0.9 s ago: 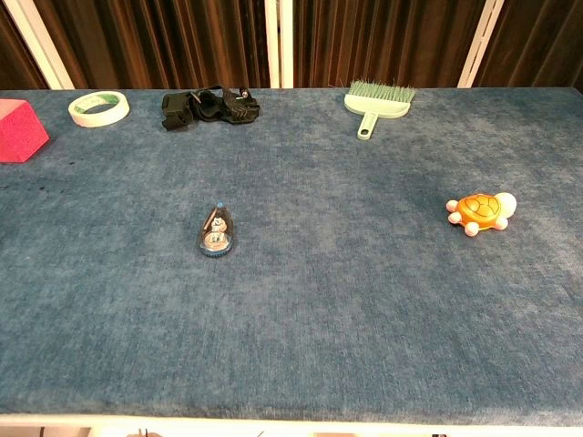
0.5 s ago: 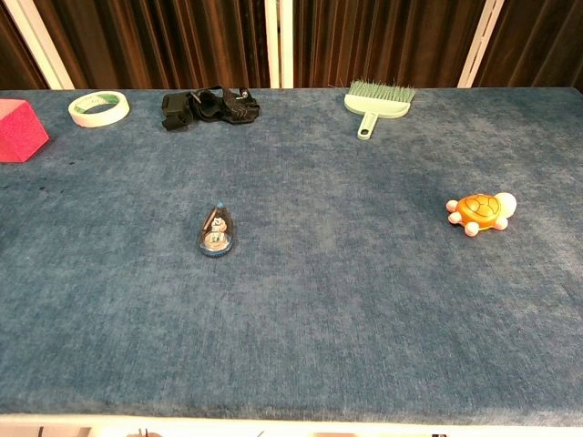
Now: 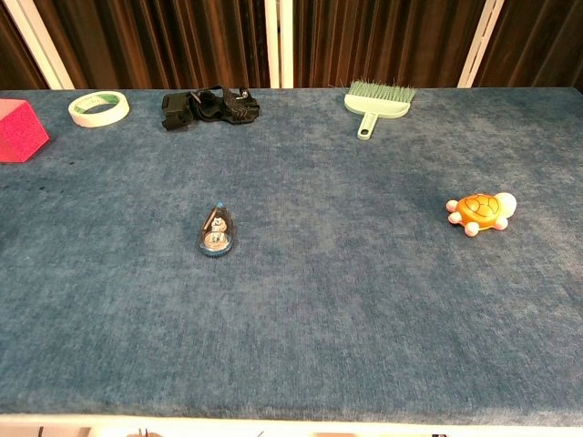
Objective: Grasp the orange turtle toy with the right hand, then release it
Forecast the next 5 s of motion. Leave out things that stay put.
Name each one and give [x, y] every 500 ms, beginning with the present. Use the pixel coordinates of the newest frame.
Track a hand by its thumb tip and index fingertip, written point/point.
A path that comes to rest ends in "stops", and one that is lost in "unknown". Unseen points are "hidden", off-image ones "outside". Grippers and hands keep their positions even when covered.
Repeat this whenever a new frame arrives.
orange turtle toy: [481, 212] [481, 212] [481, 212] [481, 212] [474, 207] [475, 209] [475, 210] [482, 215] [488, 220] [494, 219] [492, 216]
five-fingered robot hand: outside [558, 209]/[503, 107] [513, 212]/[460, 118] [498, 223]/[454, 162] [483, 218]/[454, 185] [476, 217]/[460, 193] [475, 218]/[462, 196] [484, 229]/[452, 192] [481, 233]/[468, 205] [484, 229]/[480, 205] [488, 233]/[461, 193]

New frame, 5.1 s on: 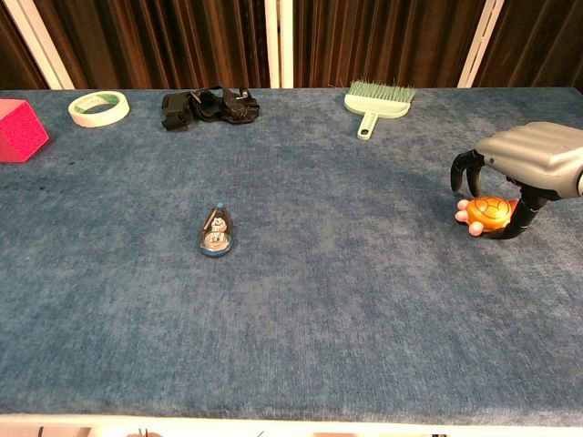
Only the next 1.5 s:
five-fingered robot hand: [489, 235]/[455, 190] [478, 223]/[466, 200] [489, 218]/[453, 161] outside

